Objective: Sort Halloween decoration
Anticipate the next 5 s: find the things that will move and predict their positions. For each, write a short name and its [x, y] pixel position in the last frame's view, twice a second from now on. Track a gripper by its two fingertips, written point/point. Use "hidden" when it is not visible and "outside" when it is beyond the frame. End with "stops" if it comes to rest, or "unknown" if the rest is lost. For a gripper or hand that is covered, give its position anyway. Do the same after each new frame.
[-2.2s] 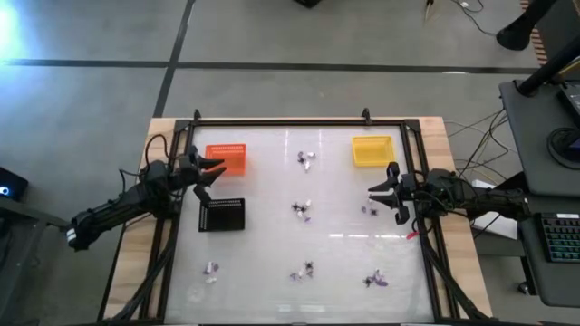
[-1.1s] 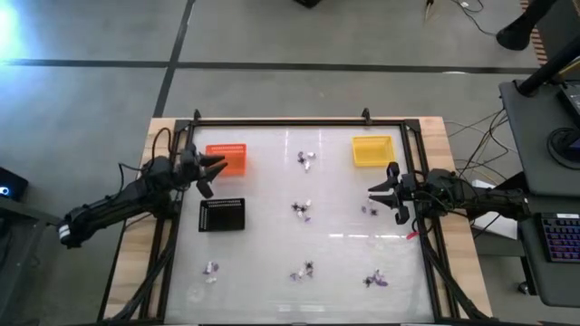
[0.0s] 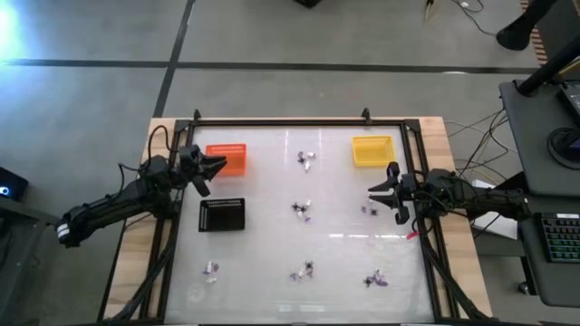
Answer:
robot's left gripper: [227, 159]/[228, 162] [227, 159]/[228, 161] [225, 155]/[225, 157] [222, 152]/[222, 154] [213, 153]/[215, 155] [218, 163]/[219, 166] [213, 165]/[214, 168] [208, 163]/[210, 166] stops
robot's right gripper: [366, 199]/[365, 193] [367, 192]/[366, 187] [375, 170]/[374, 166] [373, 166]/[373, 161] [369, 162]/[372, 158] [374, 174]/[378, 173] [367, 197]/[371, 195] [365, 209]/[369, 207] [363, 210]/[367, 208] stops

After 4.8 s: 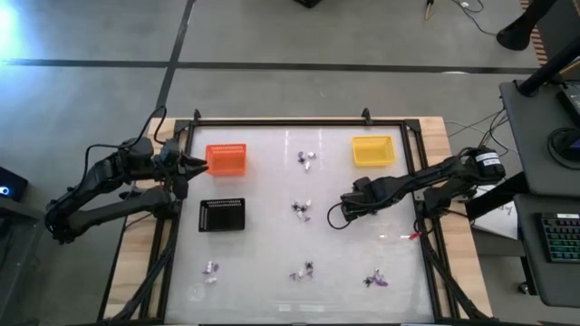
robot's left gripper: [208, 164]/[209, 168] [208, 164]/[209, 168] [208, 164]/[209, 168] [208, 164]/[209, 168] [208, 164]/[209, 168] [208, 164]/[209, 167] [208, 164]/[209, 167] [210, 164]/[212, 168] [221, 164]/[223, 170] [236, 174]/[237, 179] [251, 182]/[252, 187]
robot's right gripper: [360, 207]/[365, 206] [362, 208]/[365, 207] [364, 208]/[364, 208] [351, 193]/[351, 193] [358, 163]/[358, 163] [366, 153]/[366, 153] [370, 154]/[370, 154] [368, 151]/[373, 148] [361, 135]/[367, 132] [369, 134]/[377, 131] [369, 142]/[377, 139]

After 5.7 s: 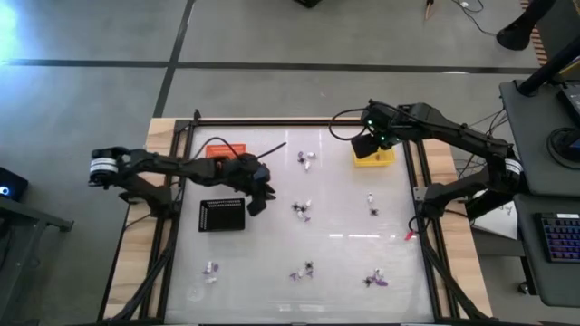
robot's left gripper: [276, 194]/[276, 198] [288, 200]/[288, 204] [292, 204]/[293, 209] [293, 205]/[294, 209] [298, 207]/[298, 207] [294, 207]/[294, 207] [293, 203]/[293, 203] [294, 203]/[295, 208] [296, 209]/[296, 215] [297, 202]/[298, 207] [298, 204]/[298, 204]

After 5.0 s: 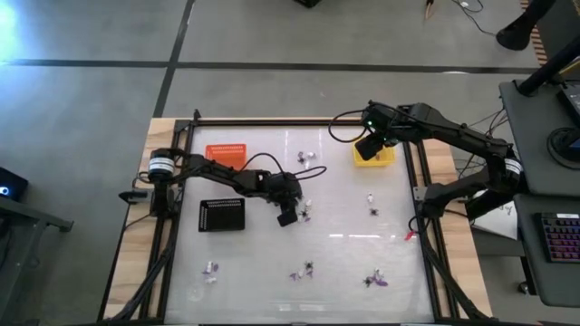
robot's left gripper: [298, 204]/[298, 204] [298, 201]/[298, 204] [300, 191]/[299, 197] [300, 193]/[299, 199] [305, 195]/[304, 199] [305, 197]/[305, 197] [309, 192]/[308, 192] [311, 190]/[310, 195] [313, 195]/[312, 199] [311, 199]/[310, 203] [305, 199]/[305, 201]

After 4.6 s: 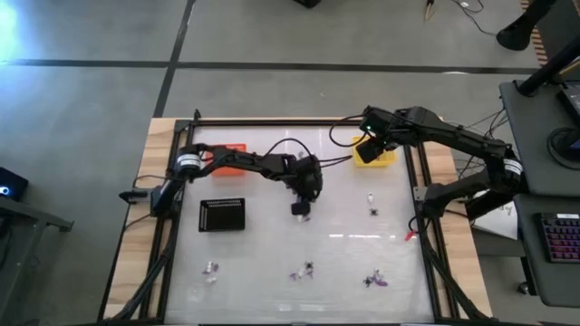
robot's left gripper: [310, 199]/[309, 202] [305, 200]/[305, 200] [304, 195]/[304, 195] [298, 185]/[298, 185] [271, 165]/[271, 165] [238, 160]/[238, 160] [227, 154]/[227, 156] [226, 152]/[228, 156] [225, 149]/[228, 154] [221, 153]/[223, 158] [220, 155]/[222, 160]
robot's right gripper: [374, 146]/[381, 141] [374, 146]/[381, 141] [374, 146]/[381, 141] [374, 146]/[381, 141] [374, 146]/[381, 141] [369, 154]/[376, 150] [368, 154]/[376, 150] [363, 151]/[371, 147] [343, 171]/[350, 167] [320, 200]/[323, 193] [307, 199]/[308, 192]

